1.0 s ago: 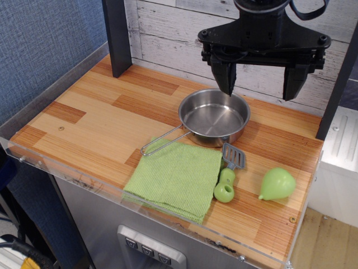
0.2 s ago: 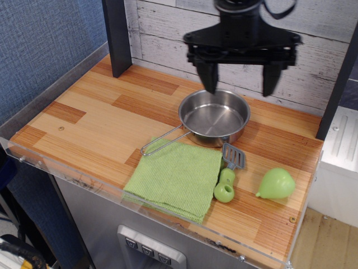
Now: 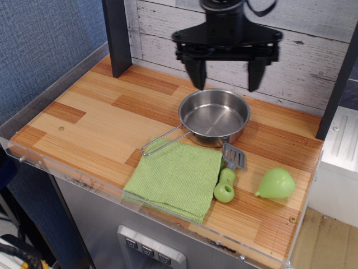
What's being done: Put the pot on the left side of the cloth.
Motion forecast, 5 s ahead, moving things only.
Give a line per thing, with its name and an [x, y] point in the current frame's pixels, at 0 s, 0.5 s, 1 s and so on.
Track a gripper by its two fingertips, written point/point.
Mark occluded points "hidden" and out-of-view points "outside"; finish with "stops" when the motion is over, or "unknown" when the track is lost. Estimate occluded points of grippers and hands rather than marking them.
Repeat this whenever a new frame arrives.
steel pot with wire handle: [213, 118] [213, 118] [213, 118] [213, 118] [213, 118] [207, 123] [220, 127] [223, 97] [152, 95] [96, 102] [72, 101]
grey spatula with green handle: [229, 173] [229, 173] [229, 173] [229, 173] [229, 173] [231, 174] [237, 176] stops
black robot gripper: [200, 90]/[252, 91] [185, 99]/[232, 98] [171, 111]/[214, 108] [164, 121]/[201, 118] [159, 131]/[190, 128] [171, 134]/[181, 133] [185, 137]/[193, 134] [184, 107]/[193, 105] [112, 110]/[121, 107] [59, 121]/[69, 117] [39, 122]/[49, 118]

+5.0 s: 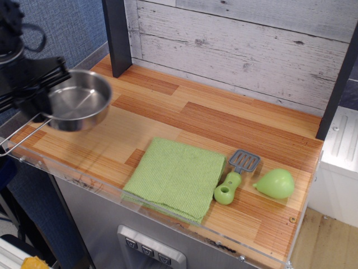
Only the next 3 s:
steel pot with wire handle: [72, 101] [72, 117] [77, 115] [71, 112] stops
black robot gripper: [39, 122]/[49, 118] [42, 137]/[52, 132] [49, 136]/[58, 131] [43, 140]/[57, 132] [36, 147]/[70, 128] [35, 117]/[74, 98] [42, 82]/[87, 67]

